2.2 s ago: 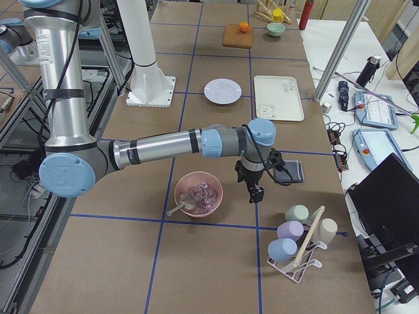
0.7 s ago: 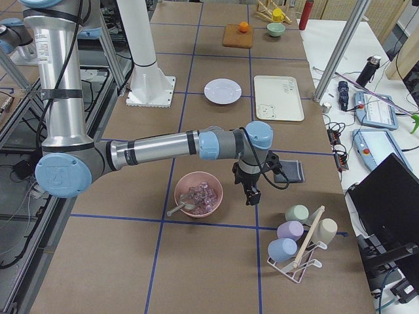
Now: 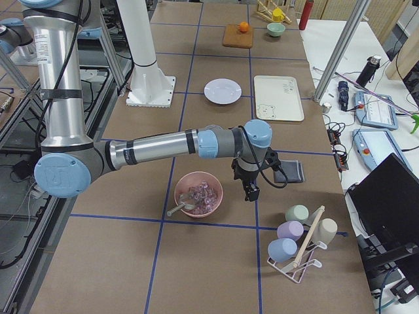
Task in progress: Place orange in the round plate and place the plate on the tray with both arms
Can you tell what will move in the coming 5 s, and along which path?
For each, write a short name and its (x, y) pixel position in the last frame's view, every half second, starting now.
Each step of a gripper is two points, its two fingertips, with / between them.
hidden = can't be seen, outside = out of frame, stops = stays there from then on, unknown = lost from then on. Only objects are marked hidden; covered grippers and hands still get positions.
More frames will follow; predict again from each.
orange: (244, 27) (244, 27) (244, 27) (244, 27) (244, 27) (244, 27) (247, 30) (249, 33) (244, 44) (236, 60) (230, 75)
robot's left gripper: outside/(240, 2) (242, 7)/(239, 12) (246, 15)/(242, 21) (246, 20)/(242, 26) (246, 24)/(242, 30) (246, 26)/(242, 31) (246, 27)/(243, 32) (252, 30)/(252, 34) (245, 44)/(246, 49) (233, 62)/(234, 68) (228, 78)/(229, 85)
robot's right gripper: (237, 180)/(247, 199) (235, 178)/(245, 197) (235, 177)/(245, 196) (235, 178)/(245, 197) (235, 178)/(245, 197) (235, 177)/(245, 196) (235, 176)/(245, 195) (236, 174)/(246, 193) (239, 172)/(248, 190) (240, 170)/(249, 187) (241, 157)/(249, 174)

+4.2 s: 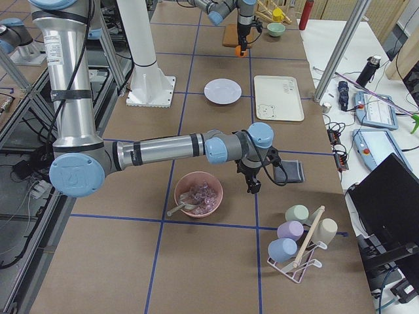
orange: (240, 51) (234, 66) (227, 82) (225, 87) (225, 89) stops
robot's left gripper: (240, 51)/(241, 57) (231, 69)/(232, 76) (227, 82)/(228, 89) (225, 86)/(226, 93) (225, 87)/(225, 95) (225, 87)/(226, 96) (228, 79)/(230, 88) (234, 58)/(235, 64) (239, 47)/(242, 52) (244, 38)/(247, 43) (246, 31)/(248, 38)
robot's right gripper: (239, 173)/(249, 191) (240, 166)/(248, 183) (241, 150)/(248, 167) (239, 140)/(244, 157) (238, 134)/(242, 150) (238, 126)/(241, 142) (236, 115)/(239, 131) (230, 102)/(231, 118) (225, 92)/(224, 108) (222, 87)/(220, 103) (220, 86)/(217, 101)

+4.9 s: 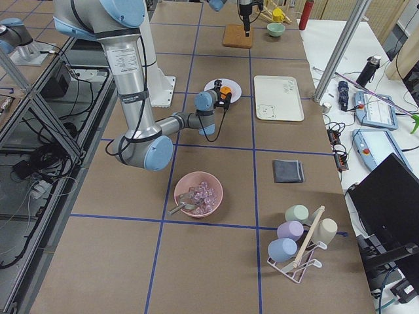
orange: (225, 92) (225, 92) (225, 92) (225, 92) (226, 91) (227, 89) (228, 88) (234, 84) (245, 83) (266, 89) (283, 93)
white round plate: (223, 91) (223, 91) (223, 91) (223, 91) (223, 90) (225, 88) (226, 87) (231, 82) (242, 82) (261, 88) (278, 92)
robot's left gripper: (246, 32)/(248, 38) (246, 31)/(248, 37) (246, 31)/(247, 37) (246, 31)/(247, 37) (246, 31)/(247, 37) (246, 31)/(248, 37) (246, 30)/(248, 37) (246, 30)/(248, 36) (247, 29)/(248, 35) (246, 26)/(248, 32) (247, 24)/(248, 29)
robot's right gripper: (221, 86)/(217, 101) (219, 88)/(216, 103) (220, 92)/(217, 106) (222, 91)/(219, 105) (223, 91)/(220, 103) (223, 94)/(221, 98) (223, 94)/(222, 94) (225, 88)/(225, 89) (240, 88)/(240, 88) (261, 92)/(261, 93) (272, 95)/(271, 96)

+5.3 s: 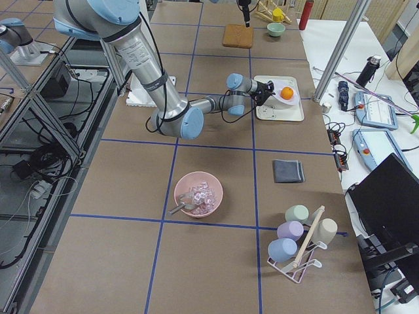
robot's left gripper: (247, 23)/(248, 28) (247, 22)/(248, 28) (247, 23)/(248, 28) (247, 23)/(248, 29) (246, 23)/(248, 29) (246, 23)/(248, 29) (248, 18)/(248, 25) (250, 11)/(248, 18) (251, 4)/(247, 10) (250, 1)/(246, 7) outside/(245, 5)
robot's right gripper: (274, 95)/(274, 95) (272, 95)/(272, 95) (270, 91)/(265, 97) (261, 87)/(252, 99) (249, 86)/(241, 99) (243, 86)/(236, 101) (247, 98)/(244, 114) (251, 121)/(253, 137) (255, 141)/(261, 158) (257, 159)/(267, 176) (253, 168)/(262, 188)

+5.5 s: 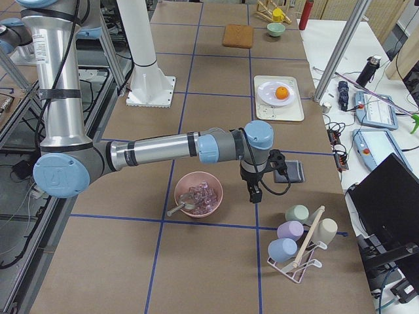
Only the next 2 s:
robot's left gripper: outside/(244, 4) outside/(243, 4) outside/(240, 2) outside/(238, 0) outside
robot's right gripper: (245, 180)/(253, 200) (240, 183)/(247, 204) (237, 182)/(244, 203) (233, 180)/(239, 201) (234, 178)/(238, 199)

